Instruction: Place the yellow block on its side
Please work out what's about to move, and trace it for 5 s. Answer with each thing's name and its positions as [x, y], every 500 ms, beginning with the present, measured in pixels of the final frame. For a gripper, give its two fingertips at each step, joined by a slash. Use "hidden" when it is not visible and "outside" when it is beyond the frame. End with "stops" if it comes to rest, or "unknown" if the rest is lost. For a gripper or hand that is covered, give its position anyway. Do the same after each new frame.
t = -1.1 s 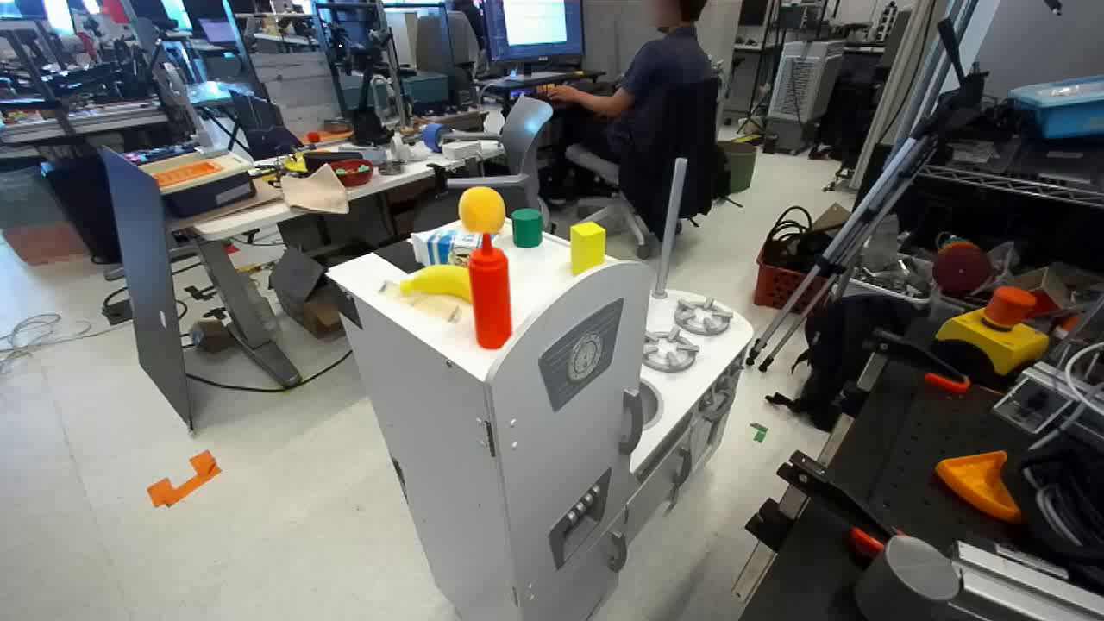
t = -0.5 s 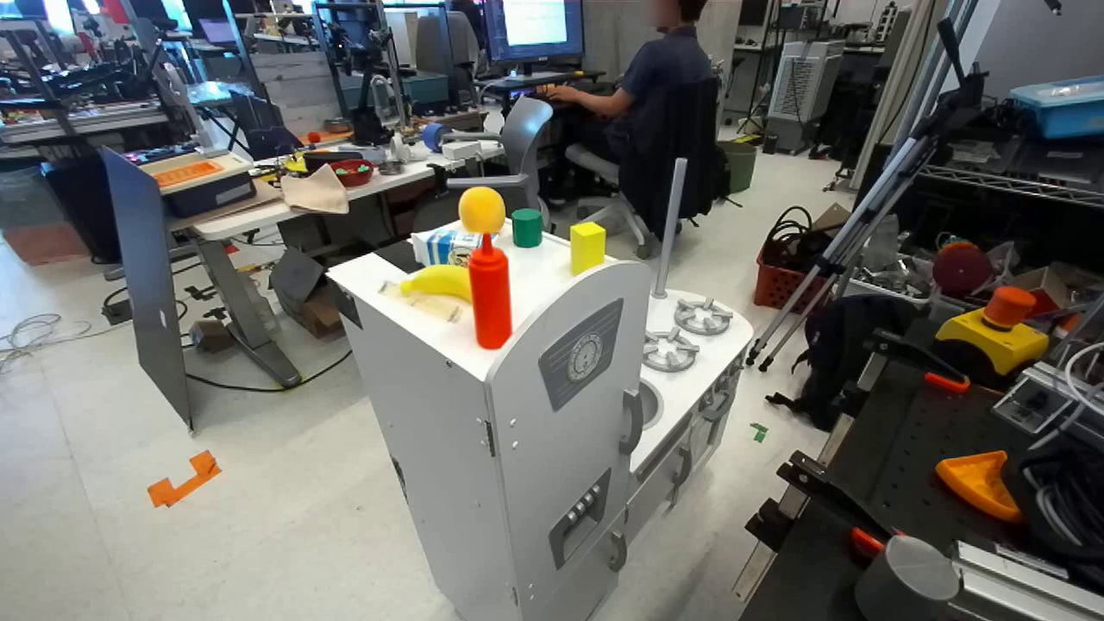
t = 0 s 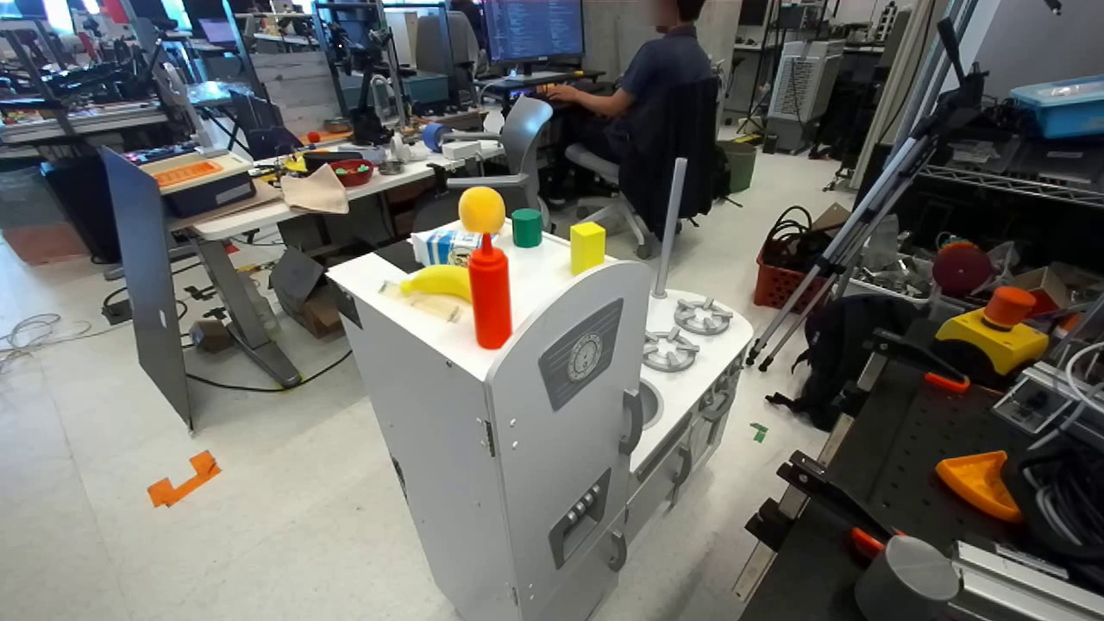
yellow block: [588, 248] [588, 248] [588, 248] [588, 248] [588, 248] [588, 248] [588, 248] [587, 248] [581, 245] [570, 225] [547, 219]
gripper: outside [903, 53]/[872, 55] [806, 139]/[769, 154] [728, 169]/[685, 185] [643, 194]/[595, 211] [593, 220]/[545, 238] [592, 230]/[539, 244] [595, 232]/[547, 244] [592, 242]/[572, 247] [582, 213]/[560, 215] [563, 213]/[540, 213]

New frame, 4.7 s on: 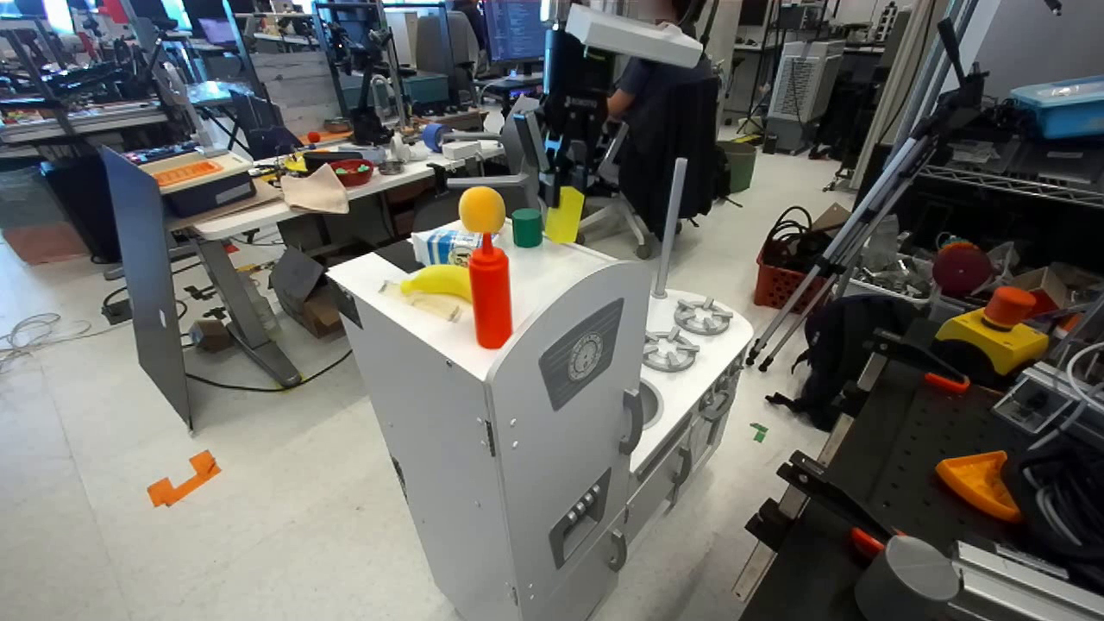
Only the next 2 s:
yellow block: [564, 214] [538, 222] [527, 231] [551, 242] [559, 250]
gripper: [577, 206]/[555, 207] [554, 220]/[531, 220] [533, 221]/[511, 223] [600, 251]/[568, 269] [624, 235]/[584, 272]

